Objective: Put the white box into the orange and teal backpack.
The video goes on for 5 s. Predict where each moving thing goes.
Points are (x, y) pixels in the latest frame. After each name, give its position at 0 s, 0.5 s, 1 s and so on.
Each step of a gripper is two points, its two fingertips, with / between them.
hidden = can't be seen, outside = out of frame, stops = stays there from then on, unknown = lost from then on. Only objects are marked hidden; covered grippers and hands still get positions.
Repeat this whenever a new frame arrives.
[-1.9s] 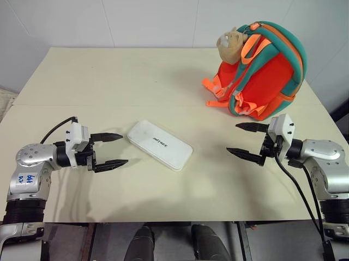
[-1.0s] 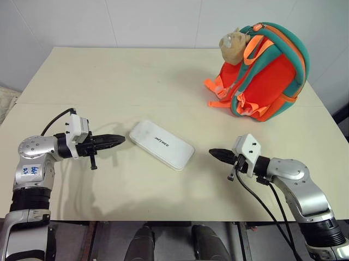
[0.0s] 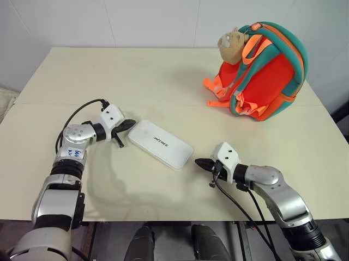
white box: (160, 145) (165, 148) (172, 153) (181, 160) (181, 161) (181, 161) (183, 162) (187, 163) stops
left gripper: (135, 121)/(136, 123) (137, 131)/(137, 133) (141, 141)/(141, 144) (148, 151)/(147, 153) (147, 153)/(147, 156) (147, 155)/(146, 158) (149, 160)/(148, 163) (152, 164)/(151, 166) (126, 157)/(130, 163) (139, 162)/(145, 165) (144, 161)/(151, 164)
right gripper: (195, 160)/(195, 162) (199, 154)/(199, 156) (203, 151)/(203, 153) (205, 147)/(205, 150) (209, 151)/(209, 154) (213, 155)/(213, 157) (217, 154)/(217, 157) (216, 150)/(216, 152) (240, 138)/(235, 147) (232, 148)/(222, 163) (227, 166)/(218, 180)

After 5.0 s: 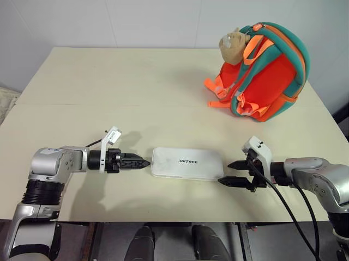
white box: (187, 163) (190, 164) (192, 164) (191, 165) (188, 162) (178, 153) (170, 150) (172, 149) (172, 147) (151, 140) (129, 140)
orange and teal backpack: (261, 73) (261, 73) (261, 73) (261, 73) (261, 73) (261, 73) (261, 73) (261, 73) (256, 68) (248, 67) (226, 96)
tan plush keychain: (232, 47) (232, 47) (232, 47) (232, 47) (232, 47) (232, 47) (232, 47) (231, 45) (225, 41) (214, 43) (194, 84)
left gripper: (144, 161)/(151, 164) (156, 163)/(164, 163) (162, 164)/(170, 159) (166, 168)/(173, 162) (162, 167)/(167, 164) (154, 159)/(158, 156) (147, 158)/(151, 155) (149, 158)/(153, 155) (150, 156)/(154, 153) (130, 150)/(134, 148) (108, 152)/(111, 150)
right gripper: (227, 166)/(218, 180) (225, 166)/(216, 181) (224, 163)/(212, 178) (222, 163)/(212, 178) (225, 159)/(214, 174) (241, 144)/(228, 158) (264, 94)/(243, 106) (247, 73)/(229, 80) (235, 68)/(224, 72) (219, 73)/(211, 75) (215, 115)/(210, 118)

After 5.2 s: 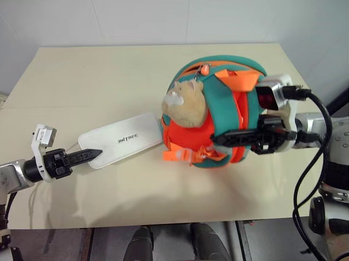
white box: (121, 140) (121, 126) (123, 106) (134, 90) (138, 86) (145, 74) (152, 73) (157, 101) (172, 114) (194, 119) hidden
orange and teal backpack: (215, 110) (221, 118) (224, 121) (230, 125) (229, 128) (229, 126) (229, 125) (230, 127) (229, 129) (230, 131) (230, 133)
tan plush keychain: (185, 104) (191, 113) (192, 116) (197, 119) (196, 124) (194, 120) (193, 119) (193, 123) (192, 126) (187, 129) (184, 131)
left gripper: (100, 154)/(103, 151) (96, 145)/(99, 143) (94, 129)/(98, 127) (104, 111)/(108, 109) (106, 108)/(110, 107) (113, 99)/(117, 97) (120, 97)/(124, 97) (126, 113)/(131, 119) (143, 114)/(147, 124) (169, 111)/(169, 123) (176, 108)/(172, 124)
right gripper: (215, 136)/(211, 139) (219, 148)/(215, 151) (218, 152)/(214, 156) (222, 160)/(219, 163) (221, 163)/(217, 166) (220, 162)/(216, 166) (219, 162)/(216, 166) (218, 164)/(215, 168) (217, 166)/(214, 170) (214, 170)/(210, 173) (211, 172)/(207, 175)

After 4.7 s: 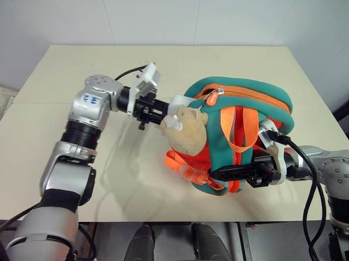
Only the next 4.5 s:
orange and teal backpack: (231, 133) (230, 134) (229, 135) (228, 136) (228, 136) (228, 135) (227, 135) (228, 131) (229, 125) (228, 126)
tan plush keychain: (185, 130) (183, 131) (182, 131) (183, 132) (186, 132) (173, 123) (160, 127) (158, 143) (159, 138) (158, 134)
left gripper: (181, 112)/(178, 124) (172, 106)/(169, 124) (163, 100)/(160, 123) (165, 103)/(162, 128) (174, 113)/(173, 132) (166, 113)/(166, 125) (155, 121)/(156, 128) (154, 134)/(154, 147) (144, 131)/(144, 154) (128, 130)/(130, 156)
right gripper: (212, 171)/(208, 175) (211, 172)/(207, 175) (209, 173)/(206, 176) (208, 173)/(205, 177) (208, 173)/(204, 176) (206, 172)/(203, 176) (205, 172)/(202, 175) (214, 161)/(204, 168) (244, 141)/(228, 160) (278, 138)/(268, 162)

